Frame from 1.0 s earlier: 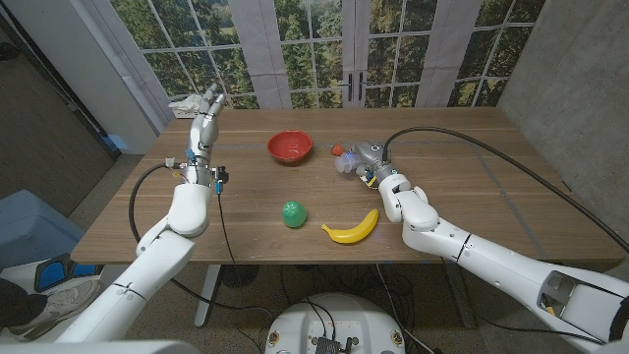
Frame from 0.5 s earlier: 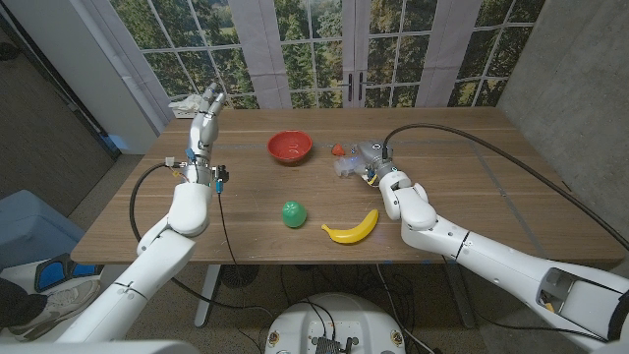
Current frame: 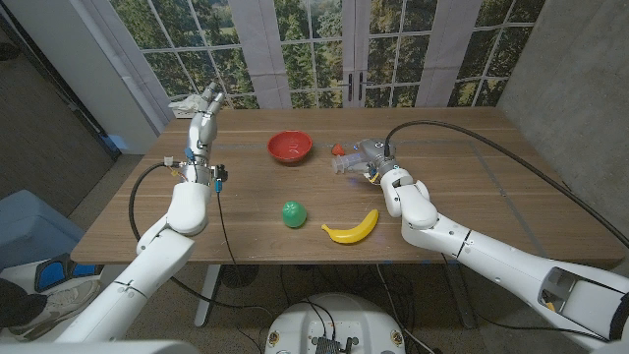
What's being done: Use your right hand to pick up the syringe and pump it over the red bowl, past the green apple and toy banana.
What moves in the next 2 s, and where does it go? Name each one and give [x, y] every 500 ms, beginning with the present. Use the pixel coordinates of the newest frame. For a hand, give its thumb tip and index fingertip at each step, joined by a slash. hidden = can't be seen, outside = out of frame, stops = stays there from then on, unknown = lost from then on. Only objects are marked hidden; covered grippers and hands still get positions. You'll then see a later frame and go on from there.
right robot hand: [347, 169]/[354, 147] [344, 157]/[355, 141] [354, 147]/[360, 132] [367, 138]/[366, 123] [381, 129]/[372, 114]

